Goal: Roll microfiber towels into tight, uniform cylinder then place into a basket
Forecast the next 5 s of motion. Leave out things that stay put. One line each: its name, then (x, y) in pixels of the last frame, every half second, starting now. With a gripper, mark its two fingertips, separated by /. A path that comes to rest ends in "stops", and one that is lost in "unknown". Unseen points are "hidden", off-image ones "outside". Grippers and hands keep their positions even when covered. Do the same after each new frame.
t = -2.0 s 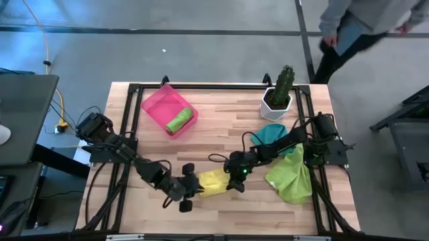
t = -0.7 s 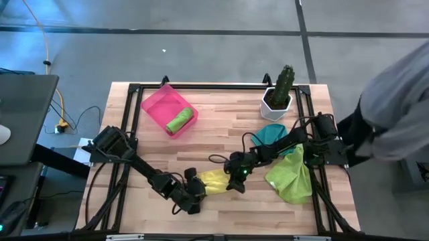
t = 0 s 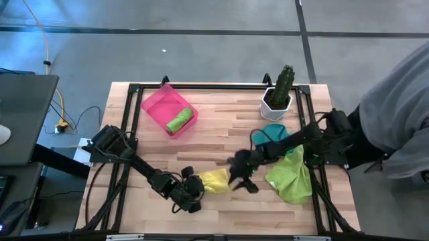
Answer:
robot's left gripper: (202, 189)/(203, 190) (201, 188)/(202, 189) (202, 189)/(202, 190) (202, 189)/(202, 190) (202, 189)/(203, 191) (202, 187)/(203, 192) (204, 184)/(204, 191) (210, 184)/(209, 192) (209, 178)/(209, 185) (205, 180)/(206, 186) (204, 181)/(205, 185)
robot's right gripper: (232, 191)/(229, 185) (229, 192)/(226, 186) (226, 188)/(223, 182) (226, 188)/(221, 178) (224, 183)/(223, 176) (226, 184)/(226, 183) (228, 183)/(228, 183) (228, 182)/(228, 182) (228, 182)/(228, 182) (228, 183)/(228, 181) (232, 184)/(229, 177)

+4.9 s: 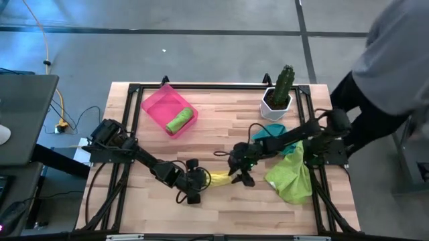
robot's left gripper: (205, 181)/(205, 186) (205, 181)/(205, 184) (205, 182)/(205, 185) (207, 185)/(207, 188) (207, 184)/(207, 189) (206, 174)/(205, 181) (216, 181)/(216, 188) (219, 172)/(219, 180) (220, 166)/(220, 175) (220, 173)/(220, 179) (219, 177)/(219, 178)
robot's right gripper: (231, 184)/(229, 177) (228, 187)/(225, 181) (226, 184)/(224, 178) (227, 178)/(225, 171) (229, 178)/(229, 176) (233, 184)/(233, 184) (232, 178)/(233, 178) (233, 179)/(233, 178) (233, 179)/(233, 178) (232, 178)/(232, 177) (236, 176)/(235, 173)

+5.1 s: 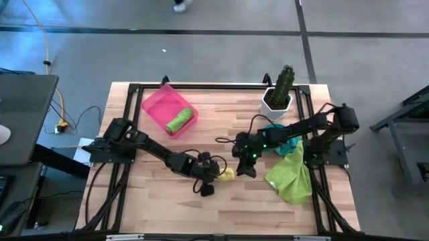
yellow microfiber towel: (218, 174) (206, 135) (180, 108) (173, 109) (173, 112) stops
robot's left gripper: (217, 174)/(217, 175) (204, 138)/(205, 139) (179, 111)/(179, 112) (173, 109)/(174, 110) (173, 114)/(174, 114) (173, 114)/(175, 115) (171, 111)/(176, 115) (176, 103)/(182, 108) (202, 130)/(204, 137) (213, 163)/(213, 173) (218, 178)/(218, 187)
robot's right gripper: (237, 176)/(237, 173) (243, 168)/(243, 165) (245, 167)/(245, 163) (244, 162)/(244, 158) stops

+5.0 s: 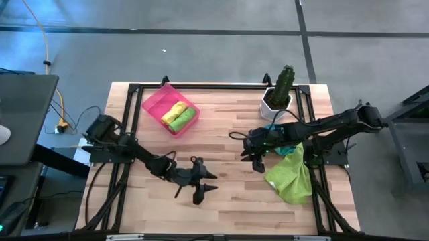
light green microfiber towel: (291, 176) (291, 176) (291, 176) (291, 179) (288, 181) (279, 182) (271, 184) (265, 185) (258, 185) (250, 182) (233, 182)
robot's left gripper: (218, 178)/(218, 187) (220, 182)/(220, 191) (219, 183)/(220, 192) (218, 185)/(219, 194) (220, 189)/(219, 198) (219, 198)/(218, 207) stops
robot's right gripper: (241, 161)/(241, 156) (239, 161)/(239, 157) (272, 175)/(275, 173) (277, 178)/(280, 175) (260, 185)/(262, 181) (245, 187)/(246, 183) (275, 186)/(276, 182) (263, 195)/(264, 191) (233, 177)/(234, 173) (253, 175)/(254, 171) (235, 177)/(236, 173)

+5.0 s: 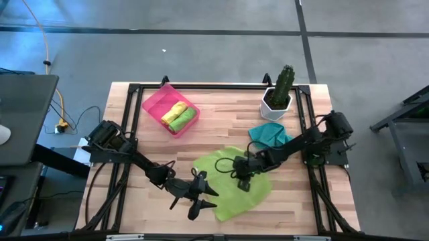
light green microfiber towel: (233, 182) (224, 178) (226, 179) (226, 179) (225, 178) (223, 172) (223, 169) stops
robot's left gripper: (219, 197)/(217, 206) (216, 197)/(215, 207) (213, 194)/(212, 204) (210, 199)/(209, 208) (206, 207)/(204, 216) (205, 207)/(204, 217) (202, 202)/(200, 212) (203, 193)/(201, 202) (204, 192)/(202, 201) (205, 195)/(204, 198) (210, 197)/(210, 197)
robot's right gripper: (235, 177)/(236, 173) (231, 173)/(231, 169) (243, 178)/(244, 174) (234, 185)/(234, 181) (224, 188)/(223, 183) (218, 177)/(218, 173) (222, 175)/(222, 171) (234, 183)/(233, 179) (236, 185)/(236, 181) (236, 185)/(236, 180) (241, 191)/(241, 186)

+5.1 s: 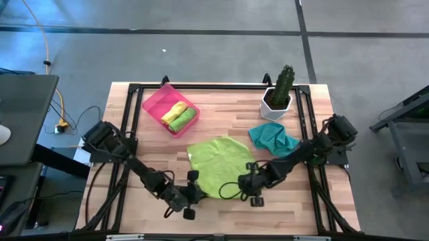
light green microfiber towel: (223, 168) (221, 164) (220, 161) (219, 160) (219, 160) (219, 160) (219, 160) (219, 160) (219, 160) (220, 160) (222, 158)
robot's left gripper: (210, 195)/(210, 195) (205, 174)/(205, 174) (200, 168)/(200, 168) (200, 169)/(200, 169) (199, 171)/(199, 171) (199, 170)/(199, 170) (199, 170)/(199, 170) (199, 171)/(199, 171) (199, 171)/(199, 171) (202, 179)/(202, 179) (205, 167)/(205, 167)
robot's right gripper: (245, 191)/(245, 187) (251, 189)/(251, 185) (246, 189)/(246, 184) (246, 194)/(246, 184) (247, 183)/(247, 174) (251, 177)/(251, 172) (253, 175)/(253, 170) (248, 176)/(249, 170) (247, 173)/(248, 171) (246, 173)/(246, 173) (250, 151)/(250, 151)

